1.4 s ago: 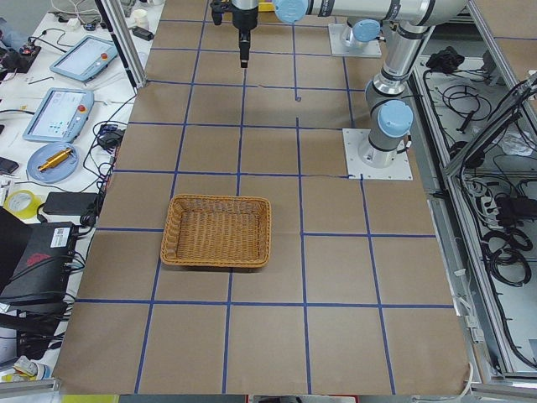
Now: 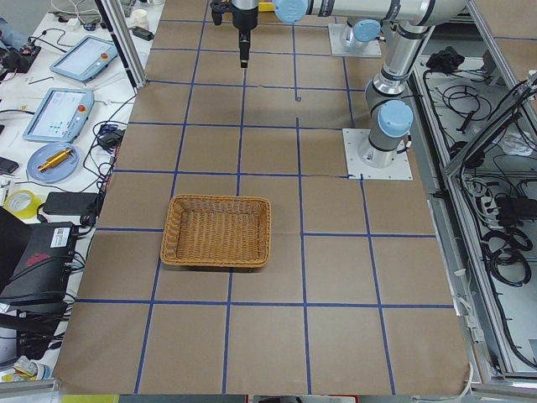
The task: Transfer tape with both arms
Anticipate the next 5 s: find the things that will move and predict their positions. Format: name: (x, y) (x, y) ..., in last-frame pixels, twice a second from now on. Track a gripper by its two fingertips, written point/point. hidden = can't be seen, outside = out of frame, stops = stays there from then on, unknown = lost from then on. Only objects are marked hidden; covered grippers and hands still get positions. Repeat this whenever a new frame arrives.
robot's right gripper: outside outside outside outside outside outside outside (250, 3)/outside (252, 7)/outside (253, 4)/(253, 1) outside

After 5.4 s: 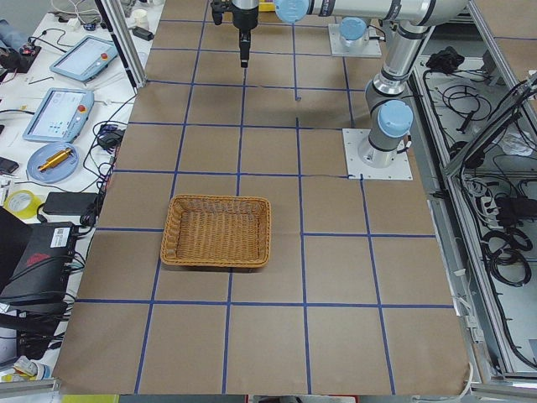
yellow tape roll: hidden hidden (246, 59) (252, 70) (258, 81) (258, 82) (258, 82) (258, 82) (258, 82) (256, 82) (253, 82)
robot's left gripper: (244, 68)/(244, 52) (244, 68)/(244, 52) (244, 68)/(244, 52) (244, 69)/(244, 52) (244, 69)/(244, 52) (244, 69)/(244, 52) (244, 70)/(244, 54) (248, 75)/(250, 59) (257, 88)/(259, 73) (255, 94)/(256, 80) (259, 90)/(259, 85)
robot's right gripper: outside (237, 30)/(239, 28) (242, 68)/(244, 65) (248, 84)/(251, 82) (252, 89)/(254, 86) (245, 83)/(253, 76) (231, 34)/(242, 26) outside outside outside outside

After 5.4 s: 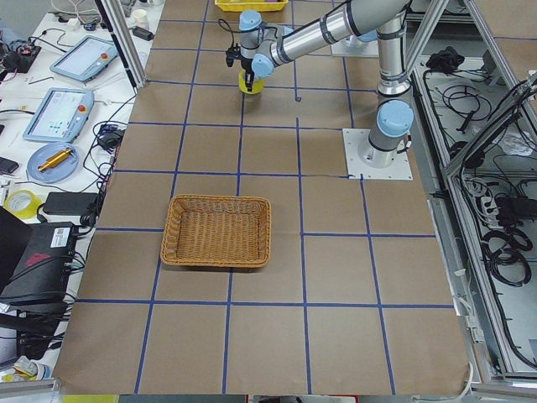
yellow tape roll: (251, 81) (238, 116) (224, 151) (217, 190) (218, 214) (218, 224) stops
robot's left gripper: (250, 92)/(251, 89) (226, 103)/(227, 100) (213, 151)/(215, 146) (208, 210)/(211, 205) (209, 235)/(212, 230) (205, 237)/(213, 223) (201, 187)/(212, 164) (219, 101)/(223, 80) (241, 67)/(241, 49) stops

